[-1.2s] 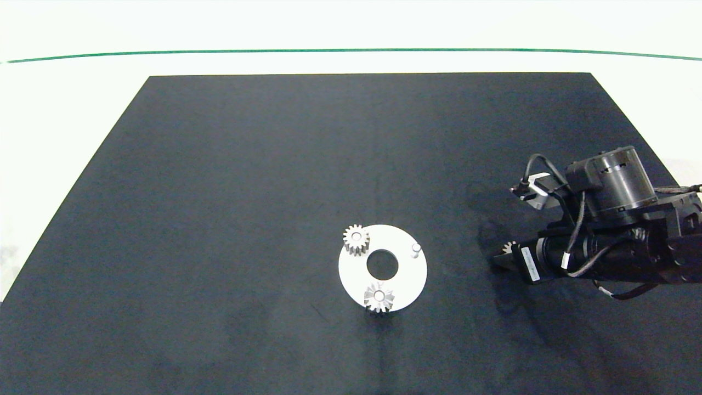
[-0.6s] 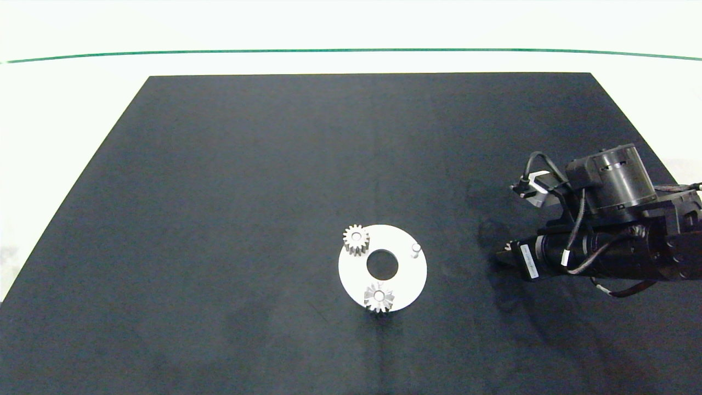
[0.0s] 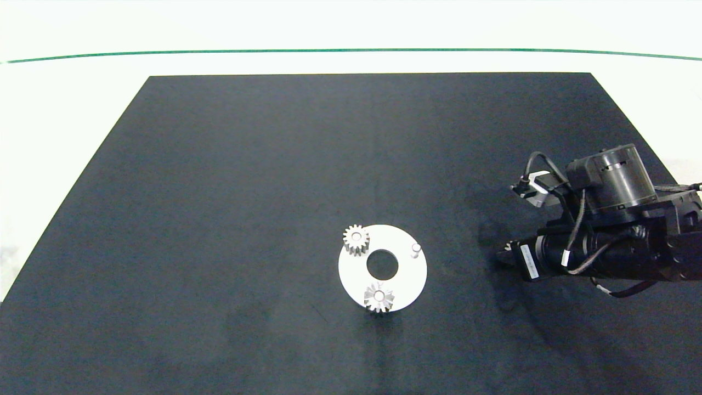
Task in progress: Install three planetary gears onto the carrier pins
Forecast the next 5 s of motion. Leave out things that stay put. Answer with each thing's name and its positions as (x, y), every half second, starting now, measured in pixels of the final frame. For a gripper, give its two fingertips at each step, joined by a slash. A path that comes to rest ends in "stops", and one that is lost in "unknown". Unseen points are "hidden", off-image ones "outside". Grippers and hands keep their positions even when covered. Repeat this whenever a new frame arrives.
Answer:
small silver planetary gear: (512, 252) (512, 252) (509, 245) (464, 240) (432, 244) (422, 245) (418, 245) stops
robot's right gripper: (508, 250)/(517, 248) (511, 250)/(514, 249) (503, 240)/(506, 239) (453, 235)/(457, 233) (427, 238)/(430, 236) (419, 241)/(422, 240) (417, 239)/(420, 237) (414, 242)/(417, 241) (415, 242)/(418, 240) (414, 242)/(417, 240) (390, 255)/(440, 225)

